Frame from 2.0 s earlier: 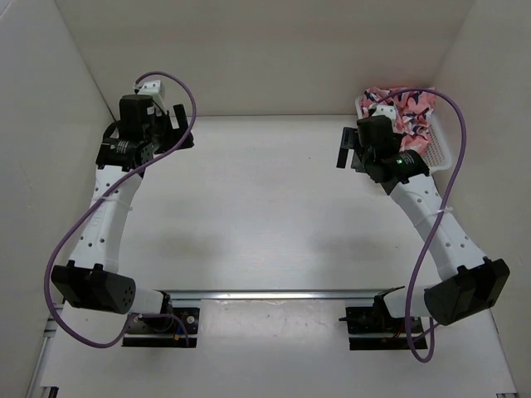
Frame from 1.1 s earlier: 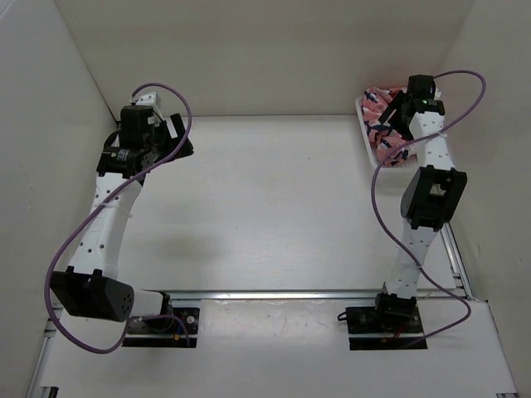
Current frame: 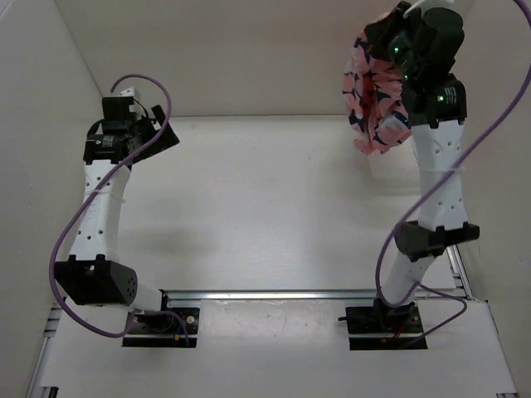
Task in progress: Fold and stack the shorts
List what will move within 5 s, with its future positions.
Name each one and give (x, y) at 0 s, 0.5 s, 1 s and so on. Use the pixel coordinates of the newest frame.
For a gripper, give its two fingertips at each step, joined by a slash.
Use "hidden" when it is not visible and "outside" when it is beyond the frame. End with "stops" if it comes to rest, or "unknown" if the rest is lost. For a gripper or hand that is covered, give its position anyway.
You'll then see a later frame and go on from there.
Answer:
pink shark-print shorts: (380, 90) (271, 183) (269, 183) (270, 173) (272, 161) (268, 140) (263, 169) (259, 195) (259, 195) (260, 190) (261, 166)
robot's left gripper: (151, 151)/(177, 139) (123, 149)/(148, 133) (187, 201)/(197, 194) (205, 184)/(224, 171) (224, 170)/(224, 170) (191, 90)/(191, 90) (170, 194)/(189, 181) (181, 219)/(185, 216) (195, 270)/(213, 255) (207, 257)/(207, 257) (198, 203)/(198, 203)
robot's right gripper: (368, 27)/(368, 27) (285, 150)/(295, 149) (320, 162)/(337, 168) (313, 188)/(329, 206) (311, 182)/(311, 182) (307, 72)/(307, 72) (325, 178)/(346, 183) (343, 206)/(344, 207) (334, 224)/(349, 235) (333, 218)/(334, 219) (333, 197)/(333, 197)

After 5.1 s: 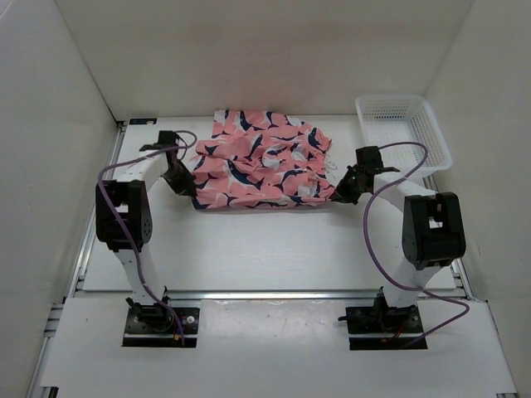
pink shark-print shorts: (261, 163) (256, 170) (256, 170) (257, 169) (256, 158) (238, 147) (243, 155) (245, 197) (255, 205) (256, 193) (266, 197)
robot's left gripper: (195, 195)/(195, 195) (181, 214)/(185, 211) (188, 237)/(203, 223) (195, 229)/(198, 226) (186, 190)/(186, 190) (156, 129)/(156, 129) (83, 110)/(83, 110) (108, 116)/(108, 116) (169, 119)/(169, 119) (175, 119)/(175, 119) (202, 139)/(202, 139)
robot's right gripper: (331, 198)/(331, 198) (324, 205)/(324, 205) (324, 206)/(324, 206) (324, 206)/(324, 206) (323, 194)/(323, 194) (322, 143)/(322, 143) (377, 95)/(377, 95) (380, 133)/(380, 133) (324, 147)/(324, 147) (309, 135)/(309, 135) (330, 148)/(330, 148)

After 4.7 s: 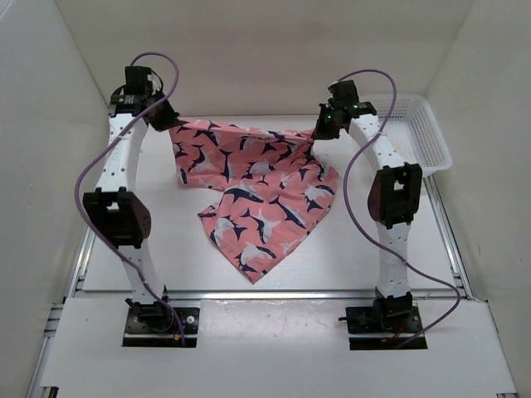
pink shark-print shorts: (256, 188) (273, 204) (283, 214) (286, 218) (286, 219) (286, 219) (269, 207) (253, 196) (253, 196) (247, 194) (252, 193)
robot's left gripper: (179, 123)/(179, 123) (216, 176)/(216, 176) (251, 228)/(251, 228) (240, 270)/(268, 271) (225, 251)/(242, 246) (226, 259)/(240, 254) (216, 229)/(216, 229) (175, 193)/(190, 185) (168, 193)/(183, 185) (170, 196)/(184, 189) (171, 198)/(185, 191)
robot's right gripper: (314, 138)/(314, 138) (339, 160)/(339, 160) (355, 174)/(355, 174) (355, 187)/(370, 194) (352, 200)/(361, 204) (341, 212)/(350, 217) (328, 218)/(328, 218) (306, 216)/(331, 223) (331, 199)/(347, 207) (321, 202)/(331, 207) (323, 204)/(323, 204)

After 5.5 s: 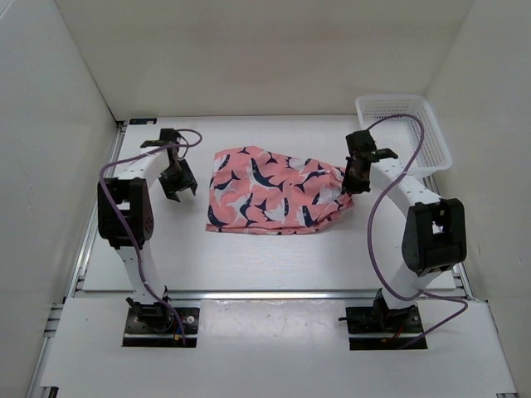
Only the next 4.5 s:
pink shark-print shorts: (273, 192) (277, 187) (270, 186) (264, 187) (260, 188) (260, 187) stops
robot's left gripper: (180, 200)/(194, 194) (203, 205)/(213, 201) (220, 202)/(220, 202) (222, 200)/(222, 200) (222, 200)/(222, 200) (222, 200)/(222, 200) (207, 177)/(208, 177) (243, 186)/(243, 186) (232, 177)/(243, 175) (179, 139)/(209, 132)
robot's right gripper: (350, 192)/(350, 192) (338, 159)/(338, 159) (295, 163)/(295, 163) (263, 169)/(263, 169) (248, 175)/(248, 175) (254, 184)/(257, 184) (310, 191)/(312, 191) (291, 192)/(291, 192) (291, 190)/(304, 191) (349, 163)/(381, 171)

